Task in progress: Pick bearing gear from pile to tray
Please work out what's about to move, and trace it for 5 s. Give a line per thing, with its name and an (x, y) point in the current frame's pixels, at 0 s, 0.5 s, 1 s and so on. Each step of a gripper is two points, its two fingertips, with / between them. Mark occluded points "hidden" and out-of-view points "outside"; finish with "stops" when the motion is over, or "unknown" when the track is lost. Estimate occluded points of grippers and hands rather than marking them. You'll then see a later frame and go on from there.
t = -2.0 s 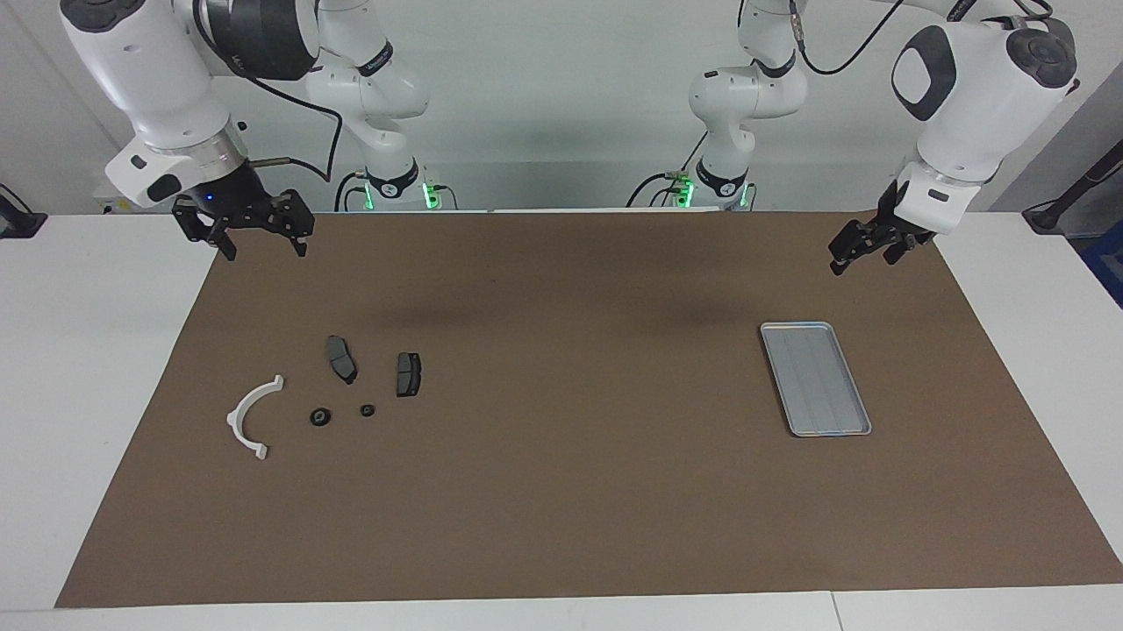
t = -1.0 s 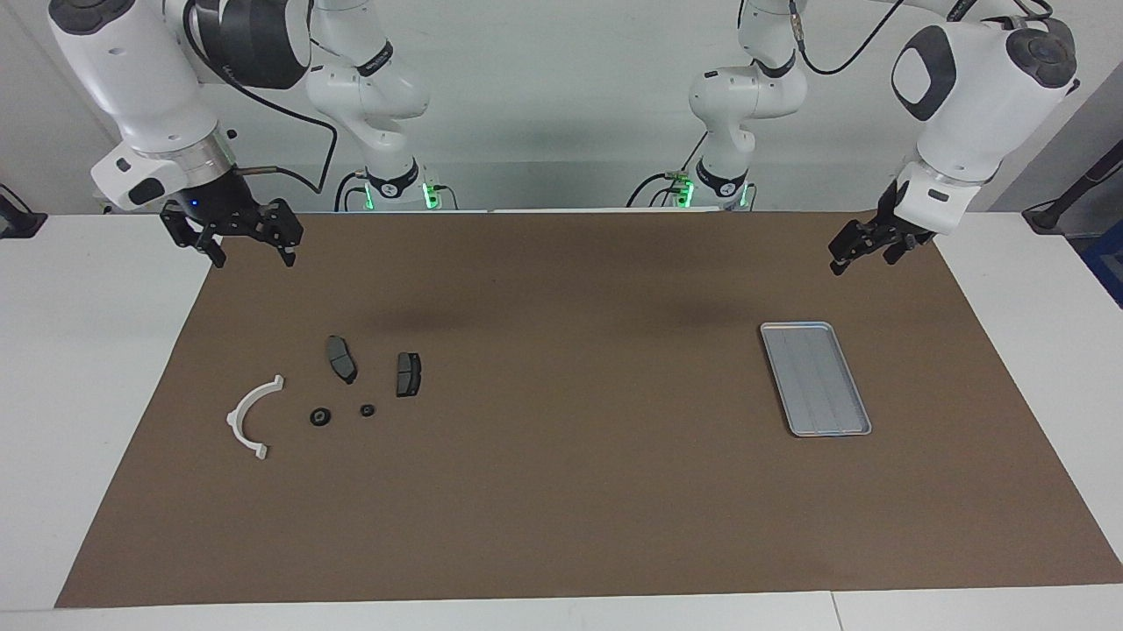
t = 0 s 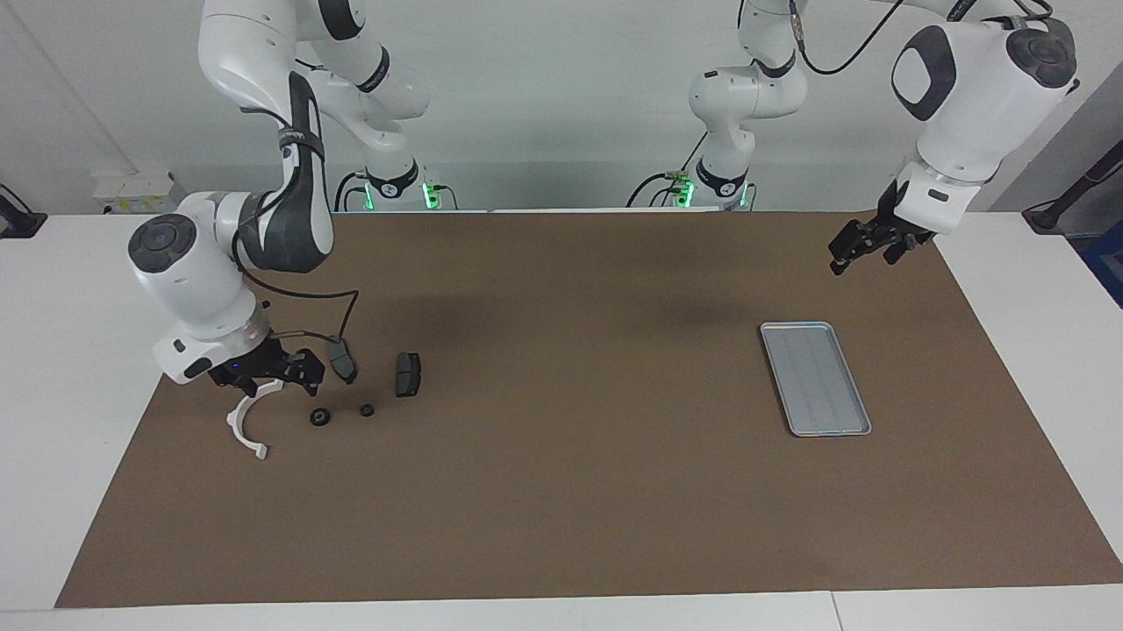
larger black bearing gear: (319, 417) (319, 417) (319, 417) (319, 417) (319, 417) (319, 417) (319, 417) (318, 417) (319, 411) (411, 388) (503, 365)
robot's right gripper: (255, 391)/(311, 390) (275, 412)/(329, 410) (285, 421)/(337, 418) (296, 421)/(347, 418) (303, 421)/(345, 418) (308, 420)/(345, 417) (306, 422)/(343, 418) (311, 422)/(330, 420) (310, 416)/(331, 413) (453, 372)/(475, 373) (533, 344)/(552, 346)

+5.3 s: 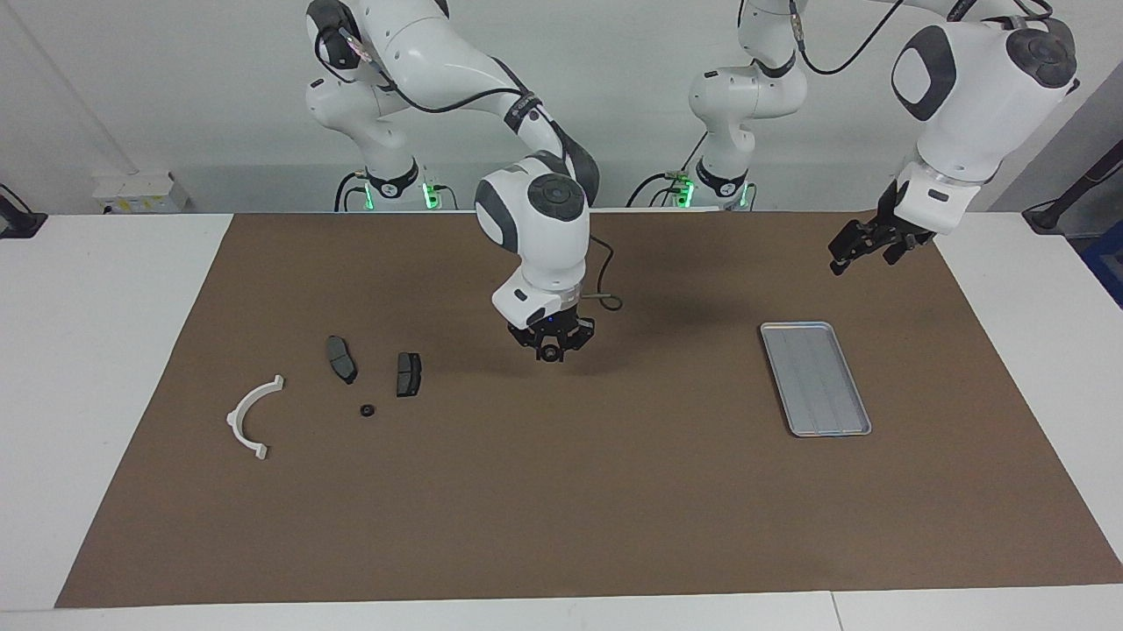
robot's left gripper: (839, 270)/(888, 259) (839, 270)/(888, 259) (839, 270)/(888, 259) (839, 270)/(888, 259) (828, 270)/(878, 261) (784, 277)/(831, 262) (695, 306)/(737, 286) (616, 334)/(656, 311) (568, 374)/(604, 349) (540, 372)/(576, 349) (542, 375)/(578, 352)
robot's right gripper: (541, 356)/(560, 358) (554, 368)/(572, 369) (551, 372)/(568, 373) (529, 375)/(572, 377) (393, 416)/(442, 412) (338, 416)/(388, 408) (335, 413)/(383, 405) (341, 413)/(388, 405) (347, 412)/(389, 405) stops

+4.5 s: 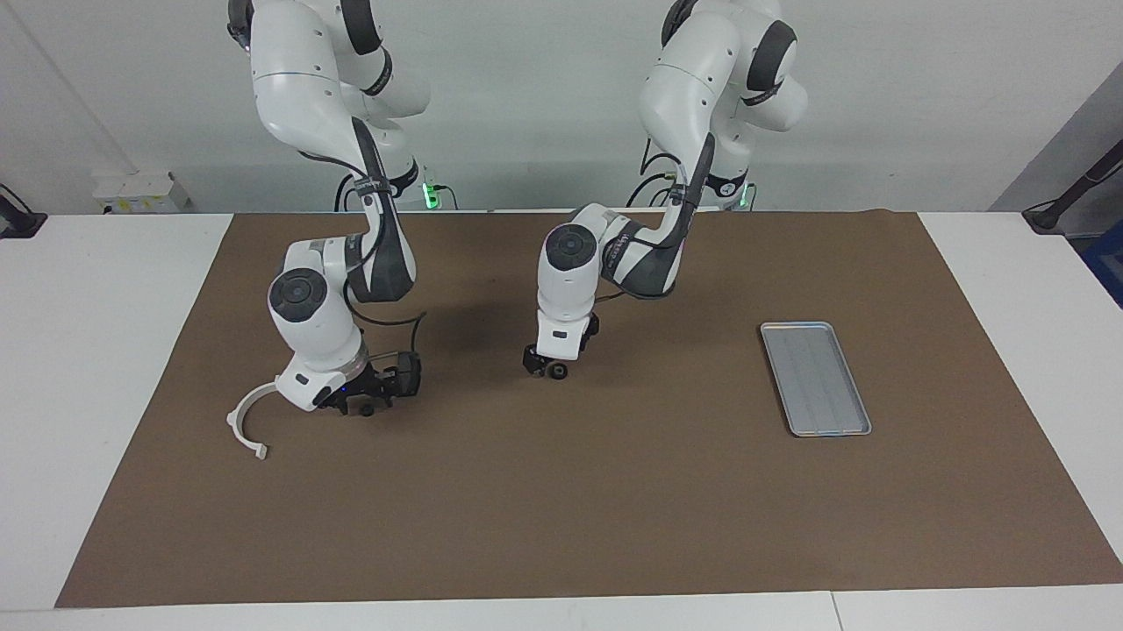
larger black bearing gear: (558, 372) (558, 372) (558, 372) (558, 372) (558, 372) (579, 374) (642, 365) (742, 358) (787, 357) stops
smaller black bearing gear: (367, 410) (367, 410) (364, 411) (354, 416) (350, 418) (350, 420) (383, 415) (496, 373) (551, 357) (565, 360) (563, 361)
robot's left gripper: (539, 372)/(576, 349) (543, 375)/(578, 352) (546, 376)/(572, 358) (546, 376)/(572, 358) (551, 376)/(566, 366) (560, 377)/(573, 367) (642, 368)/(656, 359) (745, 361)/(761, 355) (799, 359)/(816, 356) (794, 356)/(810, 355) (787, 355)/(802, 353)
robot's right gripper: (347, 411)/(389, 404) (351, 413)/(382, 408) (359, 414)/(371, 412) (349, 419)/(362, 417) (346, 421)/(359, 419) (343, 422)/(356, 420) (368, 420)/(382, 418) (508, 370)/(521, 372) (560, 347)/(572, 349) (561, 361)/(572, 363) (545, 359)/(583, 364)

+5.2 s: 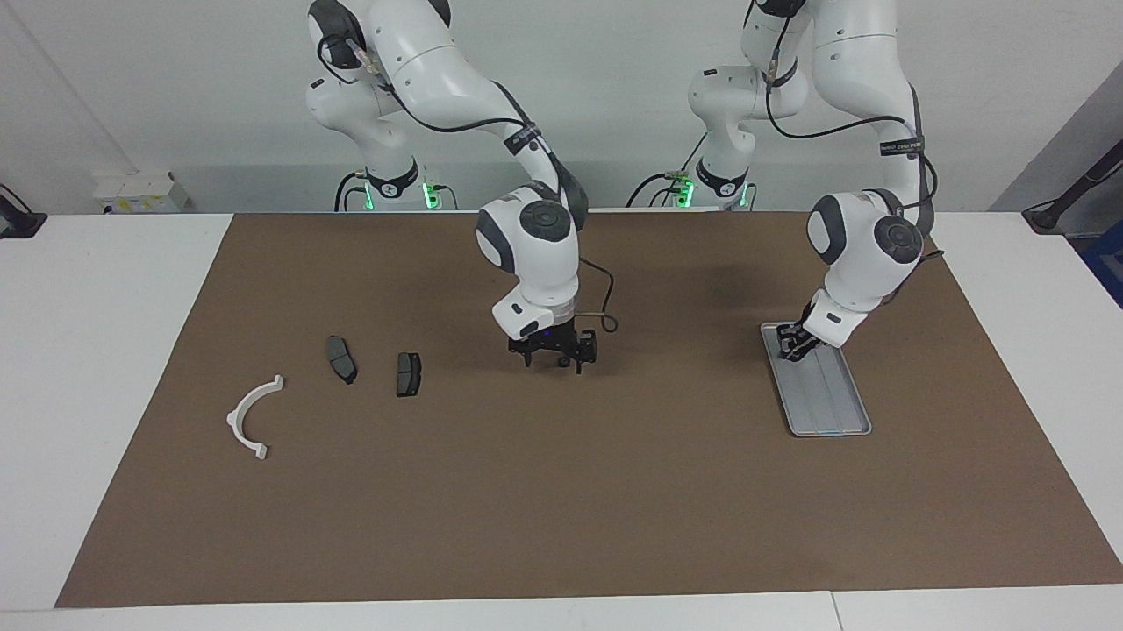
robot's left gripper: (786, 355)/(802, 353) (784, 355)/(810, 352) (782, 364)/(810, 358) (679, 363)/(706, 352) (560, 376)/(586, 363) (554, 383)/(579, 368) (546, 377)/(572, 363) (554, 371)/(575, 359) stops
robot's right gripper: (529, 366)/(576, 373) (414, 413)/(467, 410) (317, 407)/(374, 399) (292, 393)/(350, 388) (273, 394)/(331, 388) (246, 391)/(305, 387) (249, 391)/(308, 387) (250, 391)/(309, 387) (262, 392)/(321, 387) (243, 375)/(305, 370) (222, 301)/(290, 297)

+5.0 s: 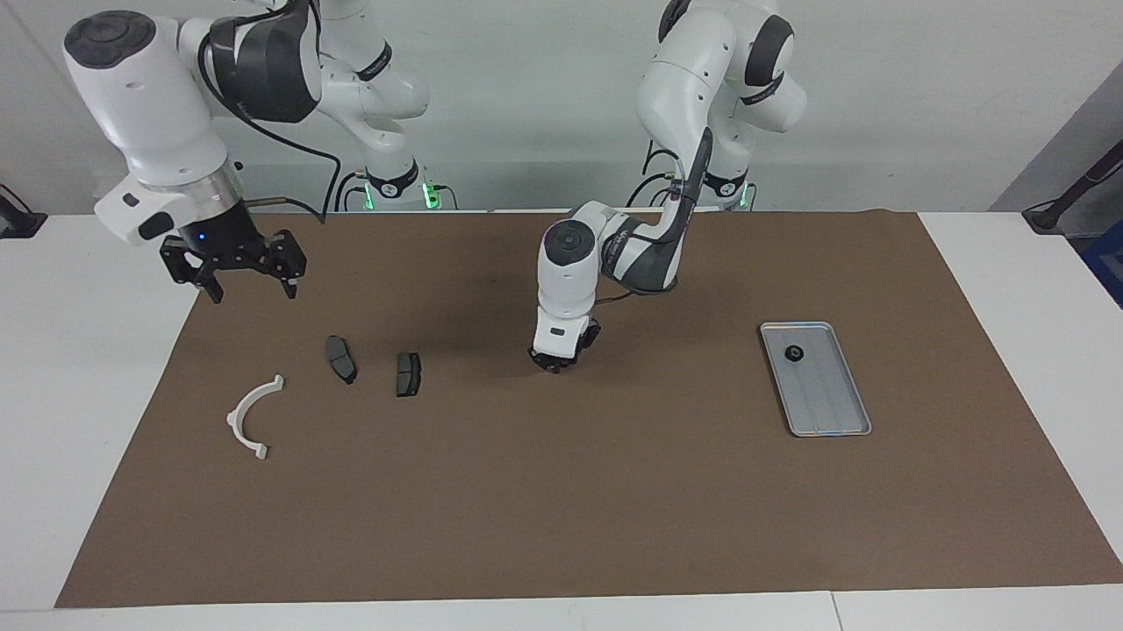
smaller black bearing gear: (556, 366) (560, 364) (595, 362) (718, 356) (820, 367) (837, 380) (834, 387) stops
robot's left gripper: (553, 369)/(570, 360) (557, 366)/(566, 361) (583, 364)/(593, 359) (716, 356)/(726, 351) (829, 369)/(840, 365) (846, 383)/(857, 380) (827, 393)/(837, 390) (821, 395)/(835, 391) (827, 389)/(867, 377) (865, 319)/(907, 306) (876, 262)/(920, 250)
robot's right gripper: (222, 302)/(291, 298) (222, 250)/(293, 247) (236, 233)/(303, 228) (236, 233)/(303, 228) (231, 232)/(297, 228) (232, 230)/(298, 225) stops

